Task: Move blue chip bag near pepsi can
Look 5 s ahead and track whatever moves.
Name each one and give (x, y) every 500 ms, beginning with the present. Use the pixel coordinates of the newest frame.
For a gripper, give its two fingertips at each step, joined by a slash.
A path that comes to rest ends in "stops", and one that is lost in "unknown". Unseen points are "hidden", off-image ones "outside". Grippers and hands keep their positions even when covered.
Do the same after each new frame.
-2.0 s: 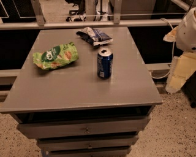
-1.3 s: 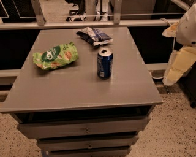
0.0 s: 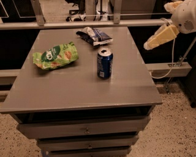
blue chip bag: (95, 36) (95, 36) (95, 36) (95, 36) (95, 36) (95, 36) (95, 36) (95, 36) (94, 36) (93, 36) (91, 35)
robot gripper: (145, 47)/(165, 6) (142, 46)/(162, 7) (133, 42)/(156, 7) (124, 42)/(147, 14) (114, 45)/(135, 21) (107, 46)/(127, 24) (101, 45)/(120, 27) (96, 46)/(114, 29) (95, 46)/(111, 30) (96, 44)/(106, 33) (99, 40)/(101, 37)

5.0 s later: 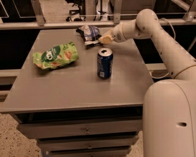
blue chip bag: (91, 35) (92, 35) (96, 33) (106, 28) (116, 25) (127, 26) (139, 32) (142, 41) (142, 47) (139, 53) (134, 61)
robot gripper: (99, 40)/(101, 37) (101, 38)/(102, 35) (105, 32)/(107, 30) (113, 24)/(115, 21) (124, 18)/(125, 16) (135, 17)/(136, 15) (146, 23)/(148, 21) (150, 32)/(151, 29) (148, 40)/(150, 37) (144, 49)/(146, 46) (139, 59)/(141, 56)

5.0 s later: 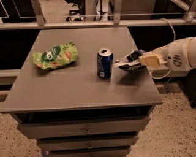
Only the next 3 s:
blue chip bag: (134, 61) (130, 69) (127, 73) (126, 72) (127, 71) (129, 67) (130, 65)
blue pepsi can: (105, 63) (105, 63) (105, 63) (103, 62) (103, 61) (102, 60) (101, 59)
robot gripper: (139, 59)/(141, 56) (130, 71)/(132, 68) (123, 79)/(125, 76) (121, 82)/(123, 78) (123, 82)/(125, 78) (124, 91)/(136, 70) (125, 96)/(145, 63)

